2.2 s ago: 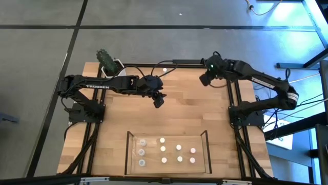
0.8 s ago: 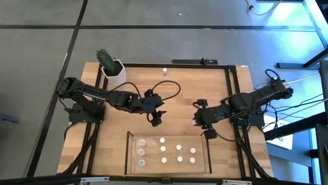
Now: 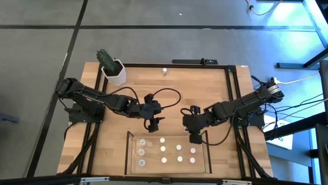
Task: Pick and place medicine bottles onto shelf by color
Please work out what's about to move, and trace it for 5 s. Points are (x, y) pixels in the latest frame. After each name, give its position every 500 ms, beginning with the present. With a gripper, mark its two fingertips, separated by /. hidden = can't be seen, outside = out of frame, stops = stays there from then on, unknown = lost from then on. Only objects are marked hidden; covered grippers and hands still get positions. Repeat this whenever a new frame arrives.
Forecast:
robot's left gripper: (163, 110)/(165, 118) (163, 110)/(164, 118) (163, 110)/(164, 118) (163, 110)/(164, 118) (163, 110)/(164, 118) (163, 110)/(164, 118) (163, 110)/(164, 118) (163, 110)/(164, 118) (163, 110)/(164, 118) (163, 110)/(164, 118) (159, 91)/(161, 98)
robot's right gripper: (186, 130)/(186, 125) (188, 134)/(188, 129) (188, 137)/(188, 132) (188, 138)/(188, 134) (188, 139)/(188, 135) (189, 140)/(189, 135) (190, 142)/(189, 136) (190, 143)/(190, 136) (190, 143)/(190, 136) (189, 141)/(189, 134) (180, 127)/(181, 120)

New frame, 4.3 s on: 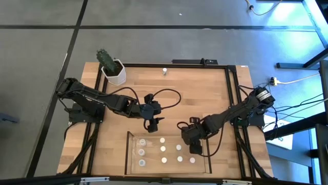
robot's left gripper: (163, 110)/(164, 118) (161, 101)/(163, 109) (157, 82)/(161, 88) (161, 75)/(166, 78) (162, 61)/(168, 64) (162, 70)/(167, 73) (160, 69)/(166, 72) (162, 70)/(168, 72) stops
robot's right gripper: (189, 142)/(189, 135) (182, 134)/(182, 127) (179, 110)/(182, 103) (187, 84)/(191, 76) (190, 70)/(194, 62) stops

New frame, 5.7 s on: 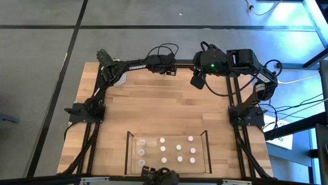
robot's left gripper: (162, 70)/(168, 71) (162, 70)/(168, 72) (162, 70)/(168, 72) (163, 70)/(167, 71) (163, 70)/(166, 71) (164, 72)/(166, 73) (165, 74)/(167, 75) (164, 72)/(167, 74) (168, 90)/(169, 94) (171, 109)/(171, 113) (173, 125)/(172, 129)
robot's right gripper: (190, 69)/(194, 61) (189, 68)/(193, 61) (189, 68)/(193, 61) (189, 68)/(193, 61) (189, 68)/(193, 61) (189, 68)/(193, 61) (189, 68)/(193, 61) (189, 68)/(192, 60) (190, 88)/(189, 80) (194, 102)/(191, 94) (204, 112)/(199, 104)

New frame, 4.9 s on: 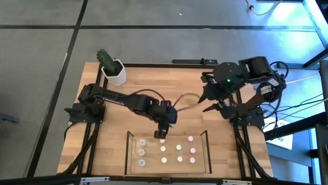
robot's left gripper: (171, 121)/(171, 125) (173, 131)/(172, 135) (174, 127)/(174, 132) (176, 132)/(176, 136) (177, 137)/(176, 141) (177, 136)/(176, 143) (181, 135)/(180, 142) (174, 123)/(174, 124) (152, 103)/(152, 103) (129, 91)/(129, 91) (116, 88)/(116, 88)
robot's right gripper: (202, 111)/(198, 103) (203, 113)/(199, 105) (202, 113)/(197, 104) (201, 113)/(196, 104) (201, 113)/(196, 104) (200, 113)/(196, 104) (200, 113)/(196, 104) (199, 112)/(195, 104) (199, 112)/(194, 103) (194, 110)/(190, 102) (192, 99)/(192, 96)

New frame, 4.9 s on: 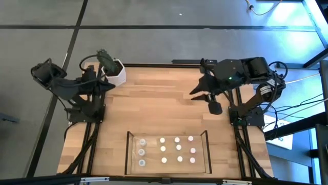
robot's left gripper: (116, 87)/(116, 87) (110, 98)/(110, 98) (105, 99)/(105, 99) (109, 102)/(109, 102) (116, 108)/(116, 108) (121, 113)/(121, 113) (123, 112)/(123, 112) stops
robot's right gripper: (191, 101)/(190, 96) (210, 93)/(210, 93) (215, 98)/(215, 98) (214, 103)/(214, 103) (215, 107)/(215, 106) (227, 103)/(227, 103) (213, 108)/(213, 108) (205, 105)/(205, 105) stops

